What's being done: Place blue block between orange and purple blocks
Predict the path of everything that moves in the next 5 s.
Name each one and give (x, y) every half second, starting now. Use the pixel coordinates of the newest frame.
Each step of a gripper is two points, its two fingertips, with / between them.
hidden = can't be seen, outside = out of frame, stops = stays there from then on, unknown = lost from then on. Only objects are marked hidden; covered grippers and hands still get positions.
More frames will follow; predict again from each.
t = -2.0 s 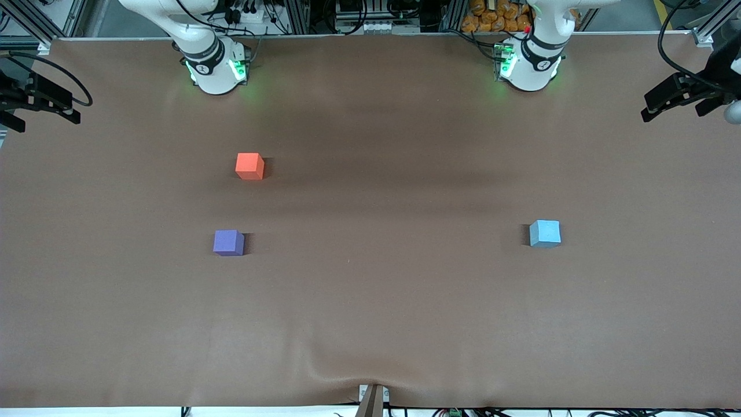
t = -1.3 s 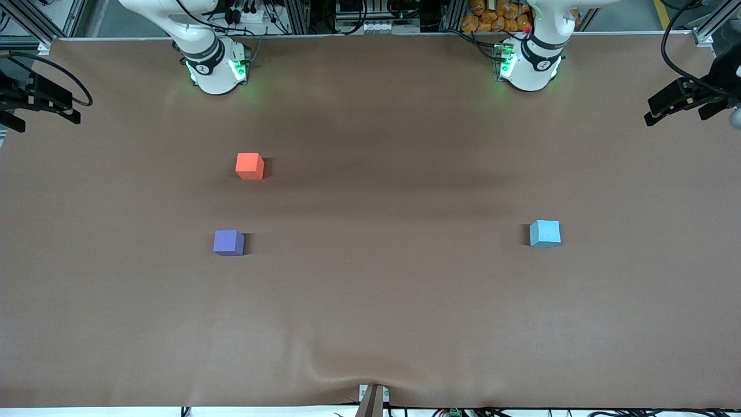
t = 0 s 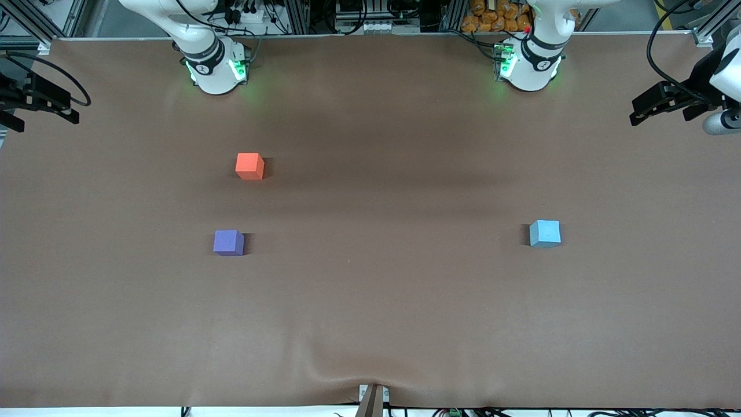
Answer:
robot's left gripper: (634, 122)/(683, 116) (633, 122)/(682, 117) (630, 123)/(678, 118) (626, 128)/(674, 123) (619, 140)/(665, 135) (612, 149)/(656, 145) (601, 159)/(643, 154) (591, 165)/(631, 160) (583, 178)/(621, 174) (573, 200)/(609, 196) (557, 215)/(590, 212)

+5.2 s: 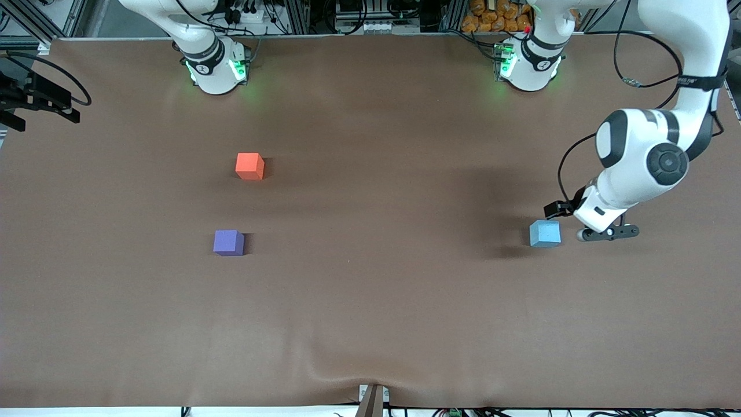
light blue block: (545, 233) (545, 233) (545, 233) (545, 233) (530, 233) hidden (350, 210) (342, 207) hidden hidden (335, 204)
robot's left gripper: (550, 217)/(582, 214) (536, 223)/(567, 221) (532, 228)/(562, 225) (528, 233)/(558, 230) (524, 235)/(542, 234) (447, 216)/(465, 217) (356, 203)/(374, 205) (333, 202)/(350, 204) (315, 201)/(343, 206) (387, 220)/(426, 217) (518, 195)/(564, 187)
robot's right gripper: (26, 126)/(77, 118) (27, 125)/(77, 118) (27, 125)/(77, 118) (27, 125)/(77, 118) (27, 125)/(77, 118) (27, 125)/(78, 118) (28, 126)/(78, 118) (31, 126)/(81, 118) (39, 132)/(87, 124) (81, 173)/(122, 165) (167, 186)/(206, 179)

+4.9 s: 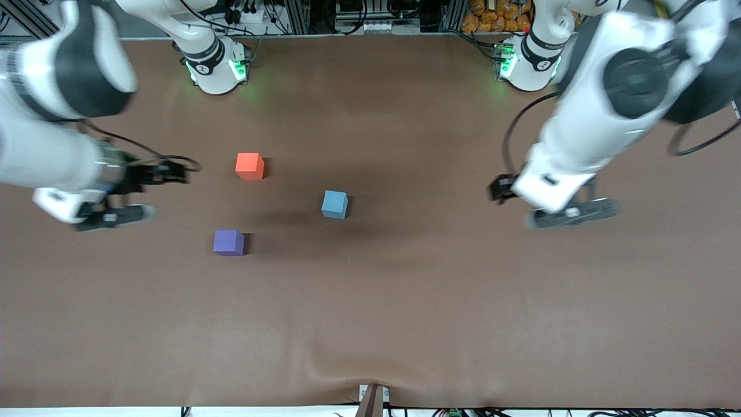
light blue block: (335, 204) (335, 204) (335, 204) (335, 204) (335, 204) (335, 204) (326, 206) (251, 201) (234, 199) stops
robot's left gripper: (500, 201)/(546, 193) (602, 186)/(650, 181) (640, 155)/(687, 147) (632, 133)/(678, 125) (627, 125)/(674, 120) (624, 116)/(671, 112) stops
robot's right gripper: (143, 187)/(183, 179) (247, 199)/(283, 195) (300, 204)/(332, 202) (311, 206)/(341, 206) (316, 204)/(346, 206) (321, 202)/(348, 205) (318, 204)/(334, 206) (240, 200)/(258, 200) (222, 197)/(239, 196) (225, 198)/(241, 198) (228, 201)/(244, 200)

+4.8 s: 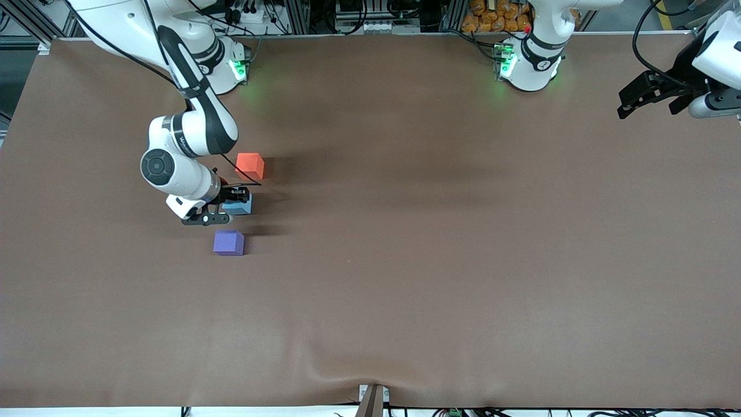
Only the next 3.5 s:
robot's left gripper: (622, 115)/(669, 111) (621, 116)/(668, 111) (623, 116)/(670, 111) (623, 116)/(671, 111) (622, 117)/(669, 112) (614, 114)/(662, 111) (608, 108)/(657, 104) (633, 105)/(682, 99)
robot's right gripper: (227, 200)/(243, 200) (229, 202)/(245, 201) (223, 202)/(250, 201) (195, 206)/(229, 203) (96, 184)/(142, 181) (58, 155)/(106, 152) (51, 145)/(100, 139) (37, 137)/(88, 129)

